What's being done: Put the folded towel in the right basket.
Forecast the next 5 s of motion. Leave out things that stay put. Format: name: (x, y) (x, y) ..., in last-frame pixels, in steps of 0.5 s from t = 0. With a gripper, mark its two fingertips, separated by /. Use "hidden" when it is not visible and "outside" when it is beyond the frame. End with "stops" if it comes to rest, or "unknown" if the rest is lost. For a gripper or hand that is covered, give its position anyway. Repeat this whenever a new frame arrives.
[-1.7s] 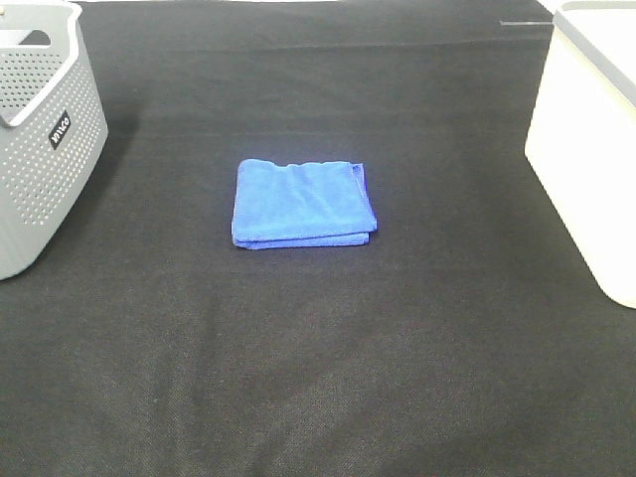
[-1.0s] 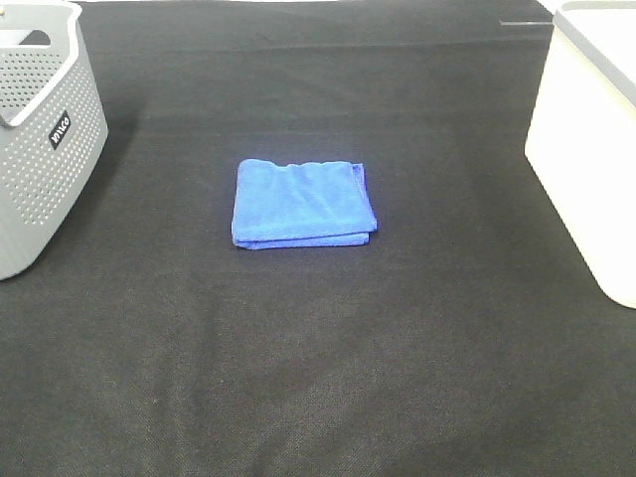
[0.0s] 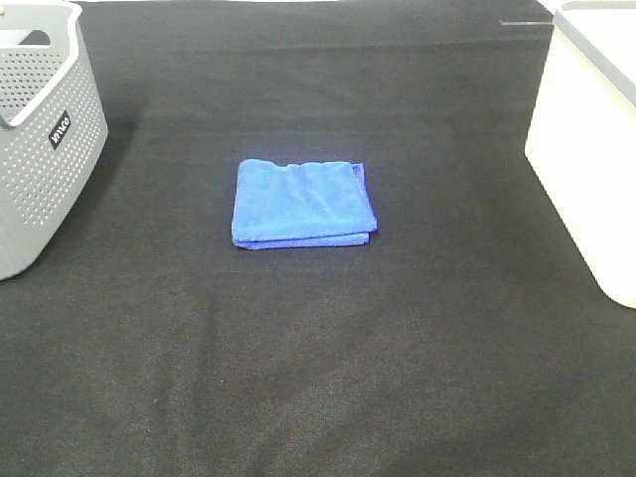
black robot gripper: outside outside outside outside outside outside outside (312, 137)/(387, 160) (328, 174)/(391, 199) (332, 181)/(391, 206) (325, 190)/(381, 209)

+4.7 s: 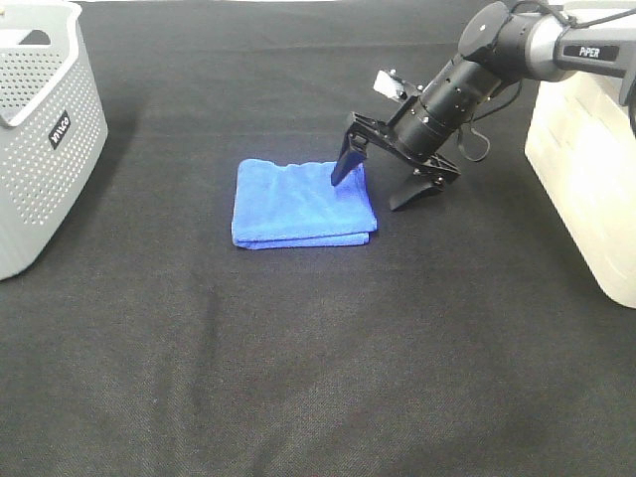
folded blue towel: (302, 204) (299, 204) (296, 204) (313, 141) (331, 78) (399, 2) hidden hidden hidden hidden hidden
black robot gripper: (334, 184)/(392, 209) (317, 195)/(371, 209) (307, 209)/(341, 208) (317, 136)/(343, 138) (328, 63)/(345, 68) outside outside outside outside outside outside

